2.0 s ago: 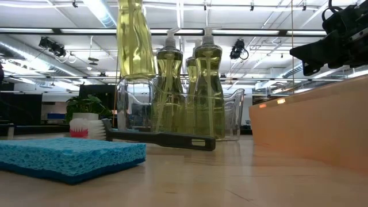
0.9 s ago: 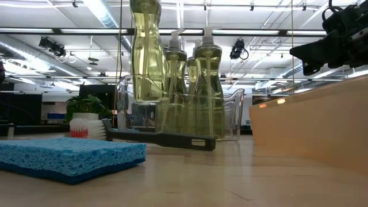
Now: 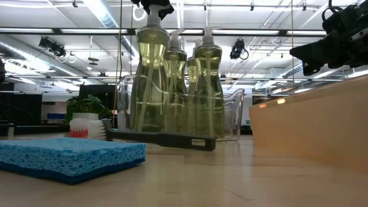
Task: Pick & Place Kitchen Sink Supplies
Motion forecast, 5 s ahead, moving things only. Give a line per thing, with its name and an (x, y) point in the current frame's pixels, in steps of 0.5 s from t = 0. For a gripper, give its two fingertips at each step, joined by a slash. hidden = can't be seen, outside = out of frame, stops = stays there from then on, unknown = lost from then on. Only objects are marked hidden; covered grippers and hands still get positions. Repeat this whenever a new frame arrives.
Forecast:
robot's left gripper: (170, 10)/(165, 3) (170, 11)/(164, 1) (166, 8)/outside (149, 7)/outside (137, 29)/(133, 19) (126, 65)/(128, 58) (120, 94)/(127, 89) (113, 117)/(121, 115) (114, 126)/(122, 125) (119, 120)/(126, 120) (114, 130)/(121, 129)

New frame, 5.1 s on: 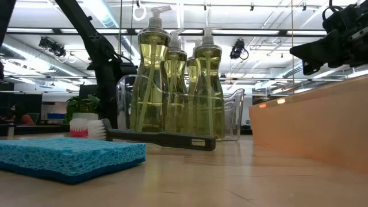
robot's left gripper: (115, 130)/(120, 129) (117, 130)/(118, 129) (117, 123)/(117, 122) (126, 94)/(126, 94) (156, 55)/(156, 55) (171, 65)/(171, 65) (174, 88)/(174, 88) (173, 95)/(173, 95) (163, 93)/(166, 92) (152, 75)/(154, 73) (125, 80)/(123, 77)

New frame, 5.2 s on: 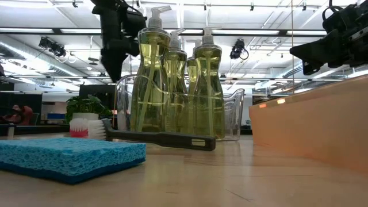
red dish brush: (80, 129) (80, 129) (80, 129) (78, 127) (76, 124) (73, 121) (117, 81) (167, 16) hidden hidden hidden
robot's left gripper: (114, 82)/(117, 80) (80, 91)/(91, 91) (73, 112)/(89, 113) (75, 128)/(92, 127) (72, 132)/(80, 132) (81, 126)/(86, 126) (125, 86)/(128, 85) (167, 24)/(168, 22) outside outside outside
robot's right gripper: (292, 51)/(291, 51) (292, 51)/(291, 51) (292, 51)/(291, 51) (292, 51)/(291, 51) (292, 51)/(291, 51) (292, 51)/(291, 51) (292, 51)/(291, 51) (292, 51)/(291, 51) (292, 51)/(291, 51) (286, 55)/(286, 55) (288, 24)/(288, 24)

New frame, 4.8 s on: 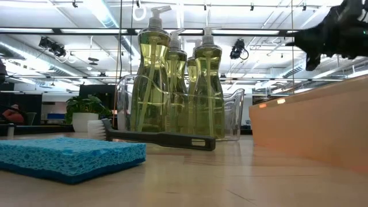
red dish brush: hidden hidden hidden hidden hidden hidden hidden hidden (260, 2) (313, 11) (334, 29)
robot's right gripper: (285, 38)/(285, 39) (294, 11)/(294, 12) outside outside outside outside outside outside outside outside (323, 14)/(313, 15)

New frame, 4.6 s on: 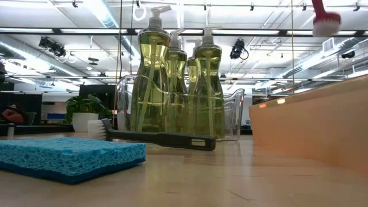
red dish brush: (323, 13) (336, 33) (346, 49) (344, 51) hidden hidden hidden hidden hidden hidden hidden
robot's left gripper: outside outside outside outside outside outside outside outside (170, 31)/(152, 11) (177, 67)/(162, 65) (180, 94)/(170, 98)
robot's right gripper: outside (327, 21)/(316, 21) outside/(358, 57) outside/(340, 78) outside/(309, 82) outside/(322, 86) (363, 80)/(321, 88) (364, 83)/(327, 90) (367, 84)/(327, 90) (365, 84)/(325, 90) (354, 81)/(317, 88)

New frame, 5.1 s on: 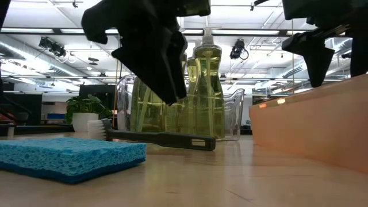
black dish brush: (151, 136) (151, 136) (151, 136) (151, 136) (151, 136) (152, 136) (152, 132) (175, 75) (217, 15) (253, 10) (290, 20)
robot's left gripper: (181, 94)/(171, 100) (181, 96)/(173, 99) (180, 73)/(170, 71) (182, 111)/(175, 119) (185, 124)/(181, 131) (180, 139)/(175, 146) (175, 142)/(174, 143) (203, 86)/(203, 86) outside outside outside
robot's right gripper: (354, 81)/(317, 88) (351, 80)/(315, 87) (348, 79)/(312, 86) (332, 76)/(301, 83) (332, 76)/(300, 83) (332, 75)/(300, 82) (332, 75)/(299, 82) (332, 74)/(298, 80) (323, 14)/(296, 29) (347, 11)/(319, 26) (355, 1)/(326, 20)

